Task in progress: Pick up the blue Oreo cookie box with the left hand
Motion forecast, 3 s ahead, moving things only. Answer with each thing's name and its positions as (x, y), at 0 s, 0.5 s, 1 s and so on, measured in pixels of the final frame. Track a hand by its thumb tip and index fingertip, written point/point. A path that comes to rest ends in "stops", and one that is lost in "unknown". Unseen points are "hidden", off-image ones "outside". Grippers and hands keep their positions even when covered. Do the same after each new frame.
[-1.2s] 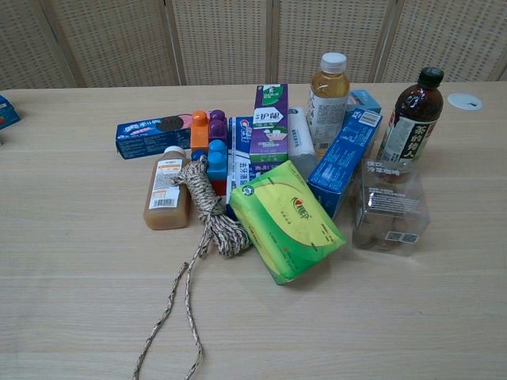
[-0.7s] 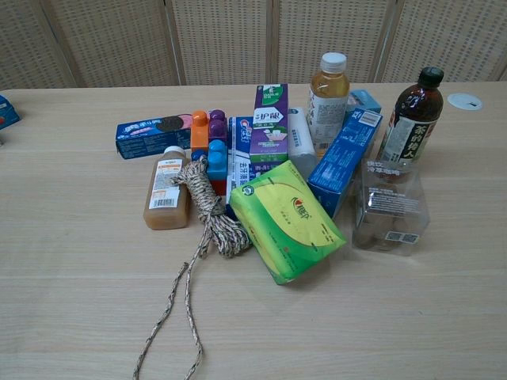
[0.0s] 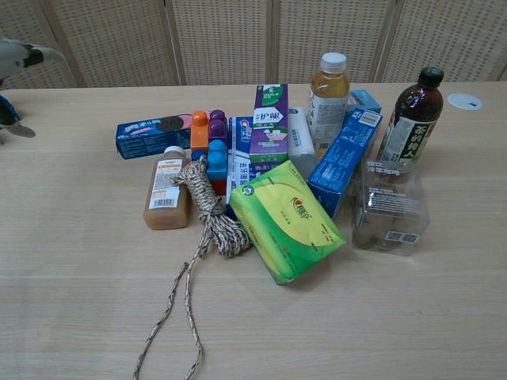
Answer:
blue and pink Oreo cookie box: (163, 135) (163, 135) (163, 135) (161, 137) (154, 142) (162, 104) (171, 19)
left robot hand: (32, 134)/(63, 59) (101, 152)/(125, 89) (129, 160)/(149, 101) (127, 163)/(144, 110) (116, 166)/(131, 127) (119, 118)/(129, 83) outside

